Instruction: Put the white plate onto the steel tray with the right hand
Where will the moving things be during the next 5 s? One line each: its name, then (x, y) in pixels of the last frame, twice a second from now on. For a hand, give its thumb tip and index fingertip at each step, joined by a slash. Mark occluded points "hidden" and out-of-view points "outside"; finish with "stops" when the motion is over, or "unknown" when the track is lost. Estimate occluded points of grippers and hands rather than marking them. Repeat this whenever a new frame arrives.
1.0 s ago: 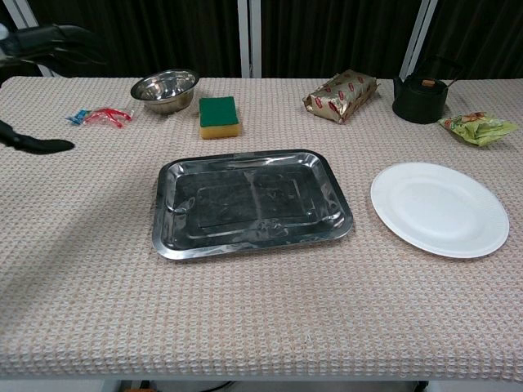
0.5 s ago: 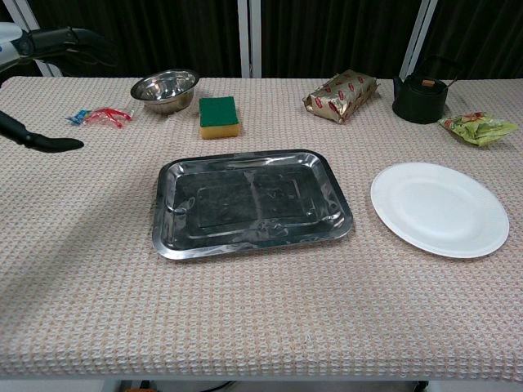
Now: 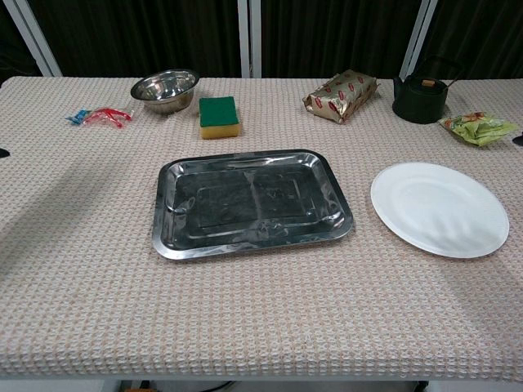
white plate: (440, 209) (440, 209) (438, 208) (434, 203) (436, 199) (437, 177) (382, 139) (275, 124) (236, 144) (241, 172) (246, 191)
right robot hand: outside (512, 272)/(473, 193) (480, 258)/(458, 211) (472, 253)/(454, 219) (468, 236)/(457, 217) (471, 191)/(468, 182) (420, 133)/(417, 124) (310, 115)/(306, 105) (265, 140)/(262, 132) (273, 185)/(270, 178) (282, 217)/(279, 209)

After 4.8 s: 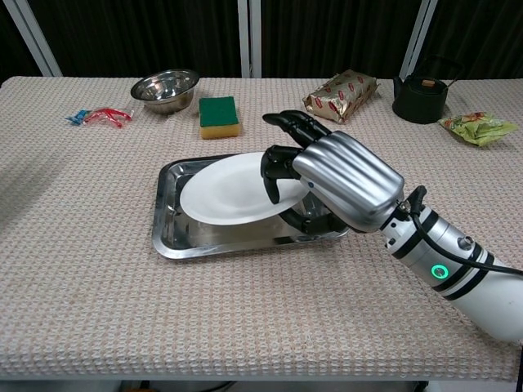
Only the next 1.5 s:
white plate: (245, 188) (248, 195) (253, 205) (257, 205)
right robot hand: (280, 210)/(275, 202) (284, 229)/(285, 219) (286, 240)/(251, 178) (320, 243)/(262, 148)

